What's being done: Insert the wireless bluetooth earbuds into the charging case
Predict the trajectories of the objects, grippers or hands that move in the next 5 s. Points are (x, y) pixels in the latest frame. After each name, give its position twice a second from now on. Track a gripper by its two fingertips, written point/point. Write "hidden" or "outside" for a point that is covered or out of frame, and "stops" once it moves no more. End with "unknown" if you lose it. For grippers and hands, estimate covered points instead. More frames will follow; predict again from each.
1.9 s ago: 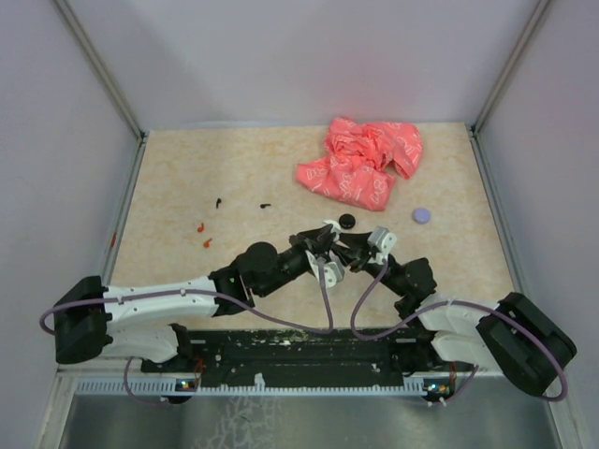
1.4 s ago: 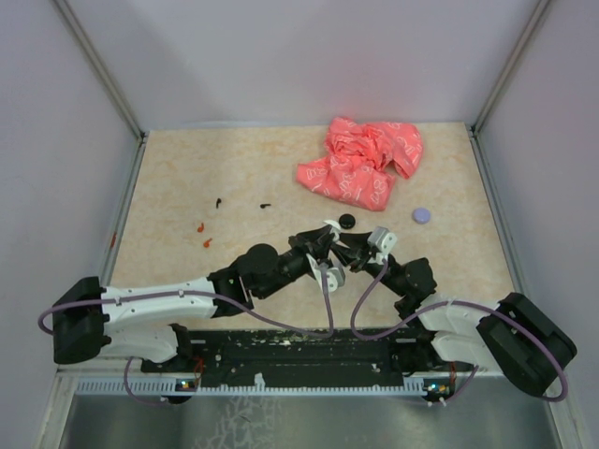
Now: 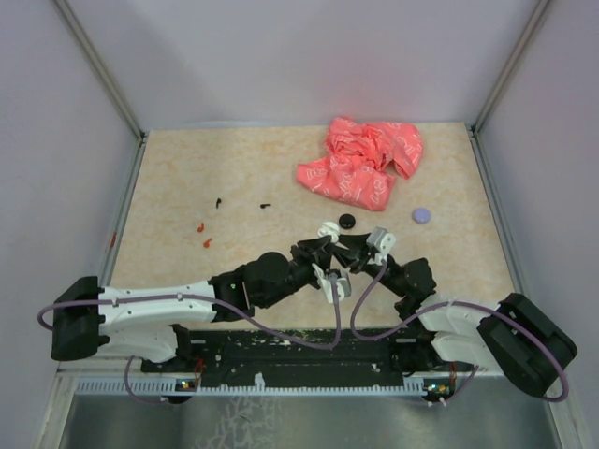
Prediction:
robot's left gripper: (333, 239)/(335, 246) (330, 235)/(337, 255) (317, 247)/(330, 275) (317, 234)/(332, 262) (325, 240)/(337, 267) (327, 240)/(338, 267) (330, 244)/(339, 270) (322, 239)/(333, 264) (324, 238)/(336, 264) (328, 238)/(338, 261) (333, 240)/(342, 262)

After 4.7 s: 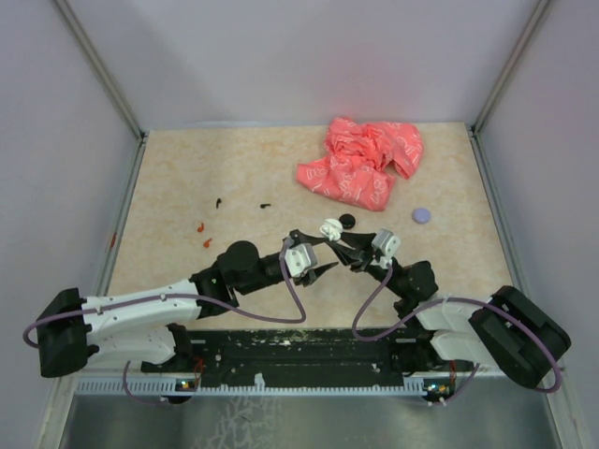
white charging case: (331, 228) (330, 228) (329, 234) (324, 244) (321, 250) (324, 245) (342, 230) (372, 226) (392, 228) (412, 231) (418, 232)
robot's left gripper: (330, 240)/(339, 262) (336, 239)/(344, 261) (319, 219)/(332, 245) (318, 230)/(326, 260) (328, 242)/(329, 270) (314, 233)/(321, 261) (257, 213)/(281, 234) (223, 216)/(253, 230) (211, 213)/(243, 224) (209, 213)/(241, 223) (206, 212)/(238, 221)
robot's right gripper: (325, 235)/(329, 230) (325, 235)/(329, 230) (324, 239)/(328, 234) (319, 250)/(321, 244) (317, 253)/(320, 247) (319, 249)/(322, 244) (334, 235)/(337, 232) (382, 233)/(386, 234) (406, 240)/(409, 243) (407, 223)/(420, 236) (400, 228)/(420, 242)

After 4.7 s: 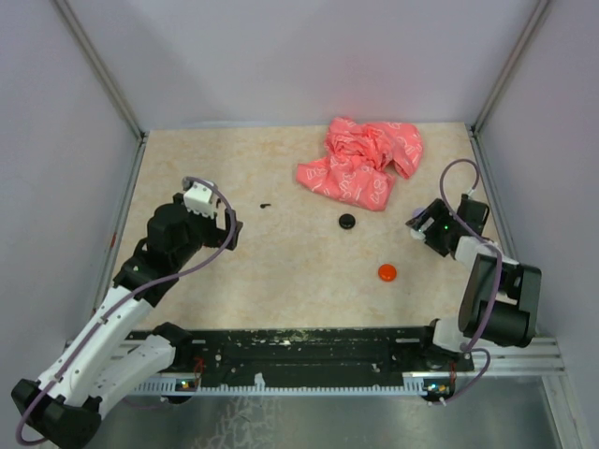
orange charging case: (387, 272) (384, 272) (382, 272) (379, 271) (366, 271) (353, 271) (350, 267) (353, 263) hidden hidden hidden
robot's right gripper: (408, 225)/(426, 242) (384, 237)/(406, 247) (376, 261)/(399, 267) (368, 269)/(387, 272) (326, 266)/(347, 262) (330, 271)/(353, 265) (349, 274)/(374, 267) (354, 265)/(378, 261) (341, 265)/(363, 263) (342, 267)/(360, 266) (337, 264)/(354, 262)

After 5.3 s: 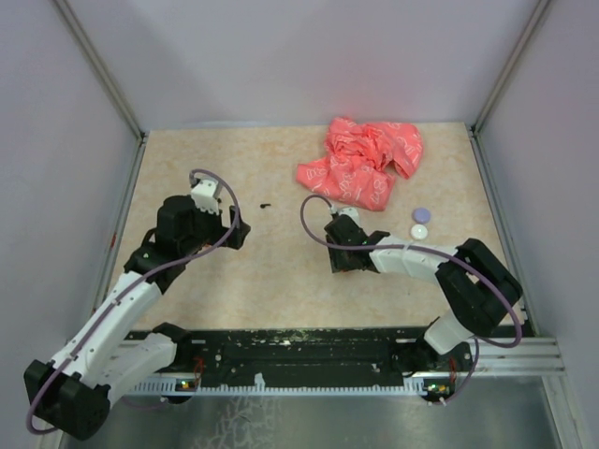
orange charging case: (345, 265) hidden (315, 243) (306, 245) (304, 245) (301, 240) (299, 238) (301, 246) stops
robot's left gripper: (219, 219)/(248, 227) (251, 231)/(273, 236) (278, 236)/(290, 241) (294, 244)/(303, 248) (300, 247)/(302, 248) (297, 240)/(297, 240) (295, 236)/(295, 236) (296, 247)/(296, 248) (296, 250)/(296, 251) (296, 249)/(296, 254) (294, 239)/(296, 249)
robot's right gripper: (336, 266)/(352, 262) (321, 255)/(336, 249) (305, 250)/(318, 240) (297, 252)/(309, 240) (297, 253)/(309, 240) (296, 254)/(315, 232) (306, 258)/(318, 234) (301, 264)/(305, 245) (297, 261)/(298, 250) stops

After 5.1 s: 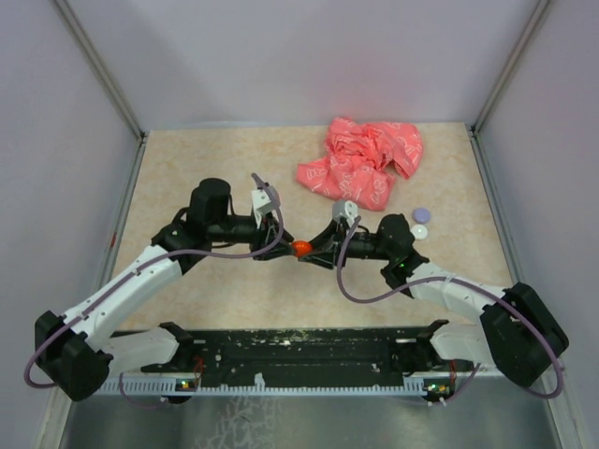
orange charging case: (301, 249) (299, 251) (305, 243) (311, 236) (316, 230) (316, 230) (316, 229) (317, 231) (319, 236) (321, 241) (322, 243)
black earbud: hidden hidden hidden hidden hidden hidden hidden (225, 209) (244, 229) (262, 249) (272, 260)
robot's left gripper: (293, 238)/(296, 249) (288, 227)/(292, 238) (271, 212)/(284, 226) (237, 209)/(255, 212) (219, 210)/(235, 208) (215, 203)/(224, 202) (215, 202)/(221, 201) (223, 208)/(226, 208) (256, 248)/(260, 248) (263, 258)/(275, 260) (270, 248)/(279, 250)
robot's right gripper: (297, 256)/(298, 251) (297, 262)/(297, 256) (300, 256)/(302, 250) (310, 242)/(313, 237) (312, 239)/(315, 234) (313, 238)/(316, 233) (313, 238)/(316, 233) (313, 238)/(316, 233) (313, 241)/(316, 237) (317, 253)/(320, 248) (319, 251)/(322, 247)

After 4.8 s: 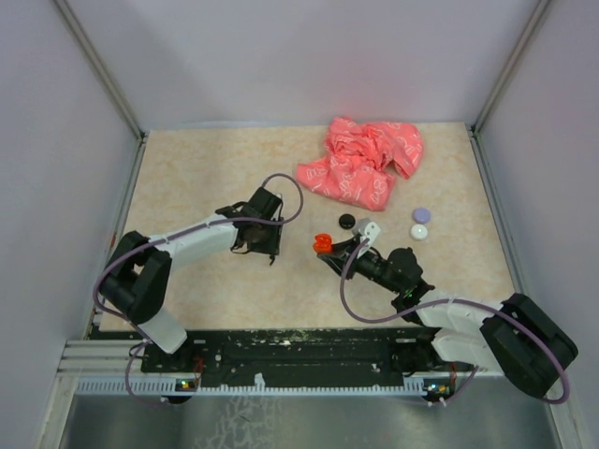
robot's left gripper: (266, 251)/(278, 252) (269, 254)/(277, 255) (270, 256)/(277, 258) (272, 256)/(275, 257) (276, 242)/(279, 242) (293, 225)/(295, 227) (309, 230)/(310, 233) (319, 238)/(320, 241) (321, 238)/(321, 241) (320, 235)/(321, 239) (312, 230)/(314, 233)
robot's right gripper: (319, 252)/(322, 248) (319, 252)/(322, 247) (319, 252)/(322, 248) (318, 253)/(321, 248) (319, 248)/(323, 244) (317, 243)/(321, 238) (315, 241)/(318, 236) (313, 242)/(316, 236) (312, 243)/(315, 237) (311, 244)/(314, 238) (318, 243)/(321, 238)

